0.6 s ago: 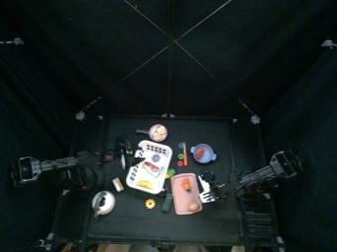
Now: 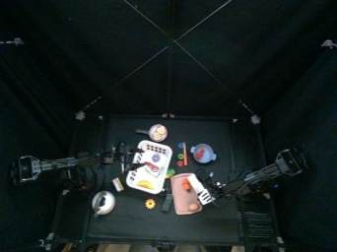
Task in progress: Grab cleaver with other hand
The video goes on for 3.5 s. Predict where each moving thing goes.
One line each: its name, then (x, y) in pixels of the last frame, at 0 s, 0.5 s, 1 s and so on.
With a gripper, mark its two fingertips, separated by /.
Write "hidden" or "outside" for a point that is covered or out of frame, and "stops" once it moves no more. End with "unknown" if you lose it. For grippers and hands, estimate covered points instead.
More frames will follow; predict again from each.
white toy cleaver: (195, 183) (182, 187) (170, 190) (163, 195) (159, 197) stops
robot's left gripper: (144, 152)/(144, 164) (146, 161)/(144, 174) (147, 174)/(143, 186) (151, 181)/(146, 193) (154, 188)/(148, 198) (155, 191)/(150, 198) stops
robot's right gripper: (198, 198)/(202, 195) (188, 197)/(190, 193) (181, 204)/(181, 201) (176, 209)/(176, 205) (170, 211)/(171, 208) (169, 210)/(169, 206) (168, 209)/(168, 206) (167, 209)/(168, 201)

